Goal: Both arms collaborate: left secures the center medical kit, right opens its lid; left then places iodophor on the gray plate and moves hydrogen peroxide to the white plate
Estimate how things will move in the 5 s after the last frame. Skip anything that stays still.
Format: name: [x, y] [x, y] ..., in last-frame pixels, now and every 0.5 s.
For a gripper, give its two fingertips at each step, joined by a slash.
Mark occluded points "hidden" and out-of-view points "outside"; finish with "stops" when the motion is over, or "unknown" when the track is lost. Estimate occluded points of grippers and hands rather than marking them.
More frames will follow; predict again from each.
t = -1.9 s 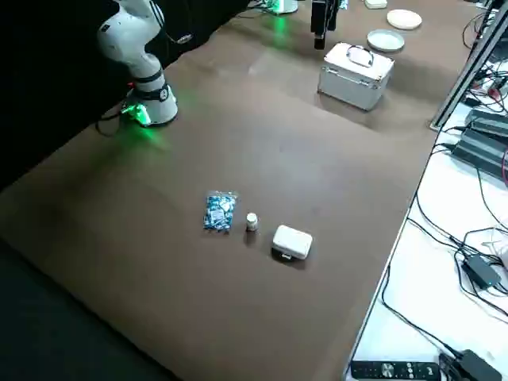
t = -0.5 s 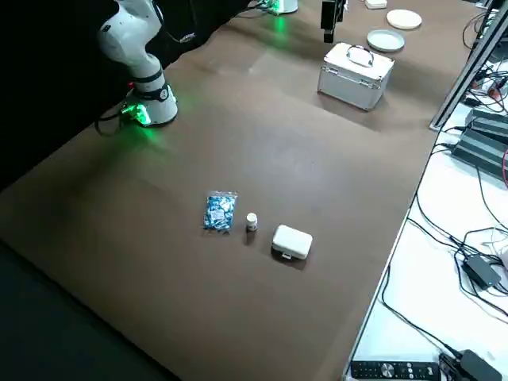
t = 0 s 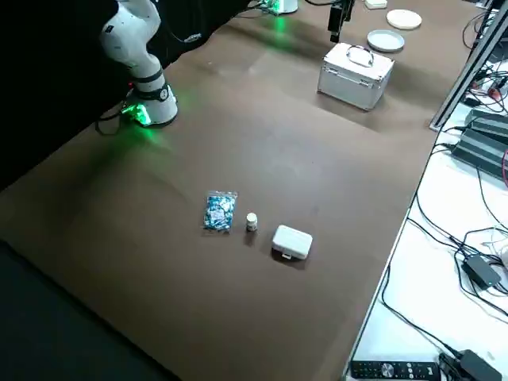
left gripper: [334, 41]/[347, 21] [345, 44]/[358, 26] [354, 46]/[368, 31] [355, 47]/[369, 33] [357, 48]/[370, 35] [359, 48]/[369, 37] [360, 48]/[368, 39] [360, 48]/[365, 41] [360, 48]/[363, 44] stops
right gripper: outside outside outside outside [389, 46]/[354, 34] [388, 51]/[354, 39] [387, 56]/[354, 43] [385, 59]/[353, 45] [383, 61]/[352, 47] stops

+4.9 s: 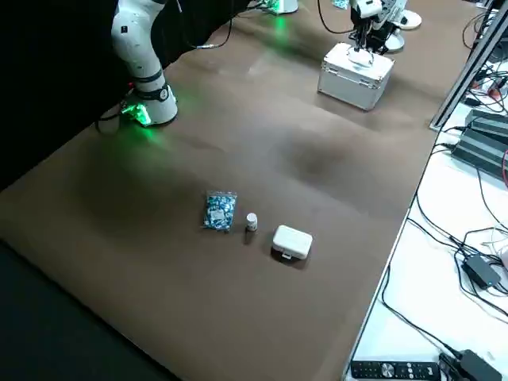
left gripper: [357, 50]/[360, 47] [356, 50]/[360, 47] [356, 50]/[360, 47] [356, 51]/[360, 47] [356, 51]/[360, 48] [356, 49]/[360, 45] [355, 49]/[359, 46] [354, 50]/[357, 47] [350, 54]/[354, 51] [347, 58]/[351, 55] [346, 67]/[350, 64]

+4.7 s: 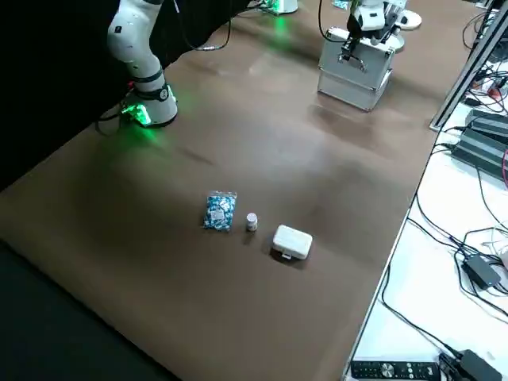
left gripper: [345, 60]/[349, 56] [346, 74]/[350, 71] [347, 89]/[351, 85] [347, 105]/[351, 101] [345, 119]/[351, 111] [332, 115]/[341, 99] [310, 90]/[322, 69] [297, 76]/[310, 53] [294, 75]/[307, 52] [290, 73]/[304, 51] [289, 74]/[302, 52]
right gripper: [380, 62]/[350, 48] [380, 62]/[350, 48] [380, 62]/[350, 48] [381, 61]/[351, 47] [389, 50]/[361, 39] [389, 41]/[366, 32] [372, 41]/[356, 31] [360, 43]/[349, 34] [354, 50]/[343, 42] [348, 56]/[338, 49] [345, 59]/[335, 53]

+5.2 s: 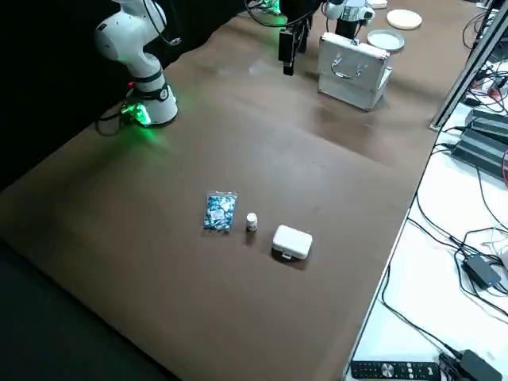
right gripper: [344, 60]/[335, 54] [342, 60]/[336, 55] [341, 60]/[337, 56] [341, 60]/[336, 57] [341, 61]/[336, 58] [342, 60]/[337, 57] [345, 57]/[339, 53] [358, 45]/[351, 43] [382, 26]/[374, 23] outside outside

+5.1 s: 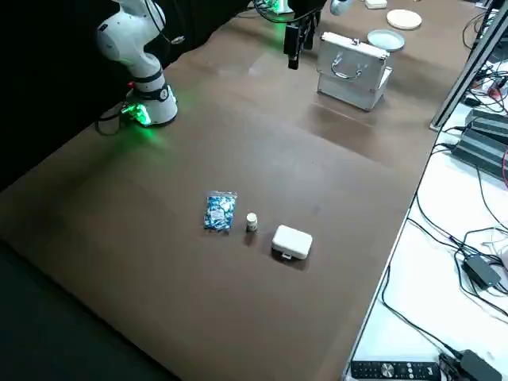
brown iodophor bottle with orange cap: hidden [414, 1] [412, 2] [409, 3] [406, 4] [401, 10] [396, 15] [392, 21] [390, 26] [388, 31] [386, 32]
right gripper: outside outside outside outside [410, 2]/[402, 0] [406, 7]/[397, 5] [401, 13]/[392, 11] [397, 18]/[388, 16] [395, 23]/[386, 20] [393, 27]/[384, 25] [393, 30]/[382, 27]

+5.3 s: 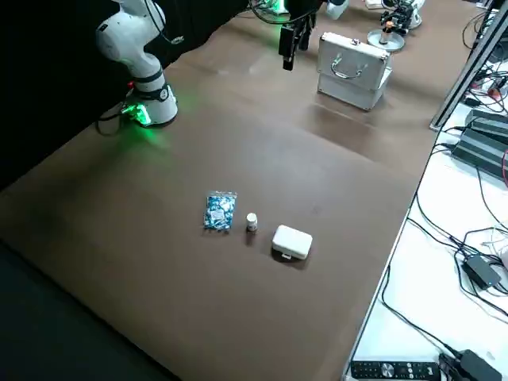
left gripper: [287, 69]/[303, 49] [280, 58]/[297, 39] [275, 54]/[294, 35] [273, 54]/[291, 35] [274, 51]/[292, 33] [275, 48]/[293, 30] [277, 45]/[295, 27] [278, 45]/[296, 26] [279, 47]/[297, 28] [280, 49]/[299, 30] [282, 52]/[300, 33]
right gripper: [394, 32]/[381, 28] [409, 19]/[390, 13] [413, 11]/[392, 5] [411, 5]/[390, 1] [403, 12]/[385, 7] [392, 22]/[379, 16] [381, 32]/[373, 25] [372, 38]/[367, 34] [367, 41]/[364, 39] [366, 43]/[362, 41] [365, 45]/[361, 42]

